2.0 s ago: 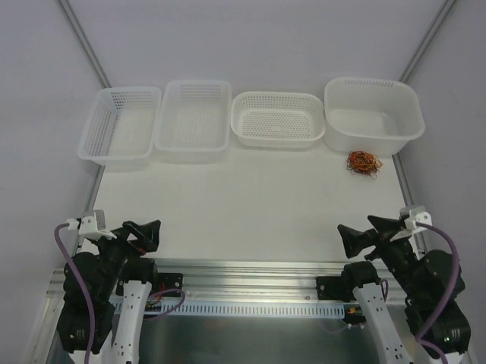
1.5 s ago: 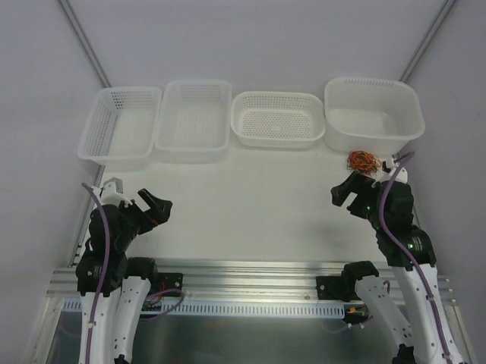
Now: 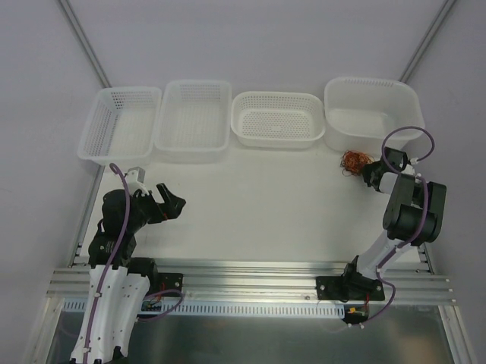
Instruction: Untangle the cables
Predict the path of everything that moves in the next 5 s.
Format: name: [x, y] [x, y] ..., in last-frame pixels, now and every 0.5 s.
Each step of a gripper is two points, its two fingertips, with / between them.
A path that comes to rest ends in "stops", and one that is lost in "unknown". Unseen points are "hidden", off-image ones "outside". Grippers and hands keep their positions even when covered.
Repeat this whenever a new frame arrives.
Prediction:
orange and red wire tangle: [356, 162] [314, 187] [278, 218] [277, 218] [277, 218] [277, 218] [278, 218] [284, 214] [286, 208] [277, 199] [259, 195]
short black cable: [355, 164] [312, 189] [275, 219] [275, 220] [275, 220] [275, 220] [276, 219] [282, 217] [283, 212] [272, 208] [245, 202]
long black cable: [356, 163] [314, 189] [279, 219] [279, 220] [279, 220] [279, 220] [280, 219] [286, 215] [289, 209] [278, 200] [265, 191]
robot's left gripper: [161, 204]/[184, 200] [167, 206]/[189, 202] [197, 216]/[216, 211] [239, 218]/[262, 217] [255, 218]/[276, 218] [256, 222]/[277, 222] [256, 224]/[277, 224] [254, 225]/[274, 225] [258, 224]/[271, 222] [245, 222]/[259, 221] [212, 213]/[213, 213]
robot's right gripper: [363, 170]/[363, 171] [323, 185]/[323, 185] [280, 207]/[295, 213] [287, 206]/[305, 207] [296, 205]/[309, 208] [291, 203]/[300, 206] [289, 202]/[294, 204] [291, 200]/[291, 200] [296, 185]/[296, 185] [291, 167]/[291, 167] [289, 150]/[289, 150]

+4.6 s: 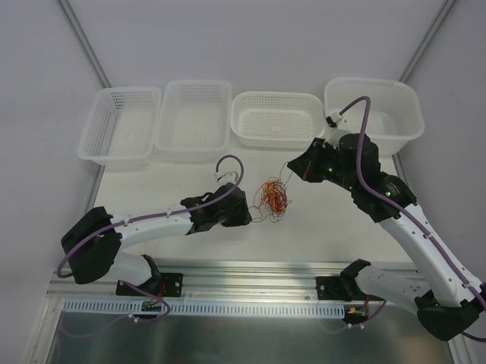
orange and red wire tangle: [274, 197] [256, 193] [261, 185] [279, 188] [279, 210] [274, 211] [273, 211] [273, 211] [273, 211] [281, 212] [293, 212]
short black cable: [270, 207] [240, 201] [230, 192] [229, 187] [225, 212] [240, 230] [246, 236] [246, 237] [246, 238] [229, 221] [207, 197]
long black cable: [276, 197] [265, 188] [274, 182] [291, 187] [291, 207] [285, 211] [283, 212] [283, 212] [282, 212] [289, 212] [300, 212]
robot's left gripper: [241, 218]/[250, 218] [202, 211]/[203, 210] [162, 198]/[162, 198] [124, 168]/[124, 167] [125, 186]/[126, 186] [143, 202]/[165, 192] [208, 205]/[229, 206] [238, 220]/[252, 223] [247, 227]/[248, 227] [225, 199]/[226, 199] [156, 165]/[157, 165]
robot's right gripper: [289, 163]/[289, 163] [295, 148]/[295, 148] [343, 144]/[343, 144] [365, 165]/[365, 165] [353, 184]/[354, 185] [327, 190]/[351, 197] [293, 197]/[315, 199] [276, 201]/[295, 205] [273, 205]/[289, 210] [289, 209]/[289, 209] [329, 186]/[329, 186]

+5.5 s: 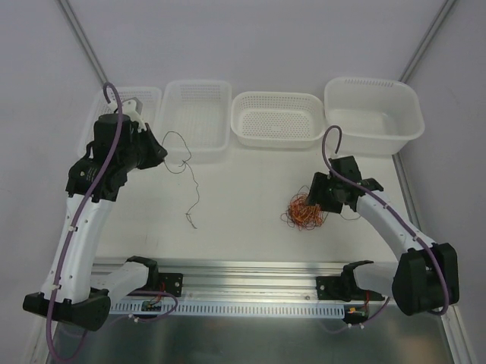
orange and red wire tangle: [305, 212] [306, 212] [306, 213] [306, 213] [306, 213] [275, 216] [274, 217] [275, 218] [274, 217] [285, 213] [311, 208]
short black cable: [183, 171] [158, 154] [133, 138] [124, 127] [130, 123] stops
long black cable: [311, 212] [312, 214] [312, 215] [313, 215] [313, 215] [283, 219] [281, 219] [280, 219] [281, 219] [282, 214] [267, 198]
robot's left gripper: [165, 152]/[166, 151] [124, 71]/[125, 71] [82, 66]/[84, 65] [99, 104]/[124, 89] [181, 178]/[205, 172] [212, 221]/[236, 223] [235, 211]/[257, 220] [246, 224]/[260, 232] [256, 226]/[257, 226] [225, 189]/[226, 189] [125, 152]/[126, 152]
robot's right gripper: [306, 203]/[320, 208] [293, 202]/[317, 204] [294, 205]/[317, 206] [299, 207]/[324, 209] [299, 206]/[322, 208] [283, 219]/[288, 219] [274, 214]/[285, 214] [272, 210]/[284, 211] [270, 212]/[281, 214] [290, 210]/[290, 210] [322, 206]/[322, 206]

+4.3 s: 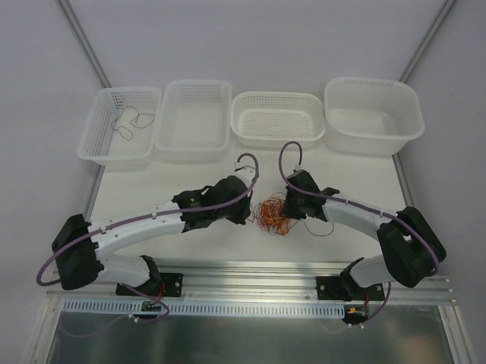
orange and red wire tangle: [275, 215] [304, 209] [313, 208] [316, 209] [313, 209] [295, 205] [293, 204] [292, 204] [297, 204] [314, 205] [325, 203]
long black cable: [284, 219] [279, 204] [262, 204] [254, 213] [251, 220] [258, 221] [255, 221] [255, 222] [249, 220] [230, 209] [204, 193]
robot's left gripper: [248, 211]/[249, 212] [155, 157]/[156, 157] [101, 151]/[103, 150] [103, 167]/[104, 167] [152, 200]/[167, 195] [206, 199]/[228, 210] [258, 212]/[272, 236] [276, 218]/[283, 233] [279, 228]/[280, 229] [233, 190]/[234, 191] [165, 157]/[166, 157]
robot's right gripper: [282, 214]/[282, 214] [314, 205]/[314, 205] [326, 204]/[326, 204] [337, 206]/[337, 206] [318, 205]/[318, 205] [301, 200]/[301, 200] [297, 198]/[297, 198] [295, 200]/[295, 200] [298, 198]/[298, 198] [322, 201]/[322, 201] [337, 199]/[337, 199]

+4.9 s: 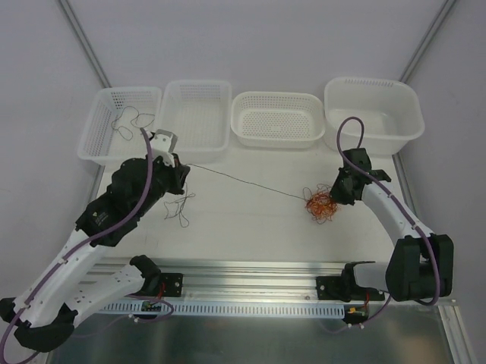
orange and red wire tangle: [322, 204] [334, 202] [342, 201] [320, 203] [308, 205] [304, 204] [304, 207] [302, 208] [301, 208] [302, 207] [301, 204]
long black cable: [210, 195] [188, 188] [189, 197] [202, 218] [214, 242] [218, 252] stops
robot's left gripper: [187, 166]/[188, 166] [124, 151]/[126, 151] [123, 170]/[124, 170] [152, 201]/[155, 201] [182, 194]/[207, 195] [244, 209]/[267, 220] [283, 219]/[305, 233] [267, 220]/[290, 232] [257, 208]/[281, 216] [277, 203]/[301, 212] [290, 203]/[311, 214]
robot's right gripper: [333, 199]/[333, 199] [350, 202]/[350, 202] [363, 199]/[363, 199] [329, 194]/[329, 194] [315, 199]/[315, 199] [314, 198]/[314, 198] [305, 188]/[317, 196] [313, 207]/[329, 211] [313, 236]/[323, 239] [314, 230]/[314, 230] [314, 221]/[314, 221]

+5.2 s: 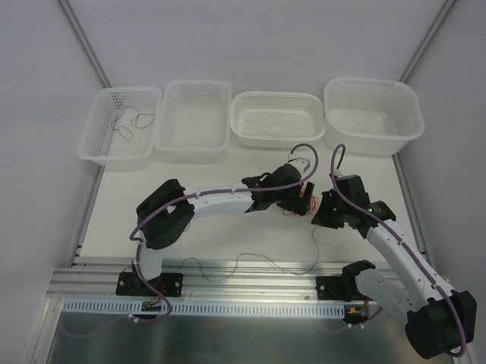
orange and red wire tangle: [300, 202] [276, 191] [225, 181] [198, 185] [238, 188] [243, 193] stops
long black cable: [219, 254] [222, 250] [229, 242] [229, 242] [226, 249] [226, 249] [226, 249] [226, 249] [226, 249] [216, 228] [195, 204]
robot's left gripper: [290, 200]/[309, 208] [286, 190]/[287, 190] [204, 175]/[205, 175] [188, 176]/[189, 176] [241, 180]/[245, 180] [213, 176]/[241, 177] [162, 217]/[190, 210] [164, 232]/[189, 225] [184, 225]/[186, 225] [165, 170]/[166, 169] [94, 79]/[95, 79]
robot's right gripper: [313, 221]/[313, 221] [312, 213]/[312, 213] [335, 192]/[335, 192] [322, 193]/[322, 193] [301, 223]/[305, 223] [295, 218]/[318, 217] [296, 218]/[319, 216] [296, 221]/[319, 219] [296, 221]/[319, 219] [297, 221]/[320, 218] [297, 214]/[320, 212]

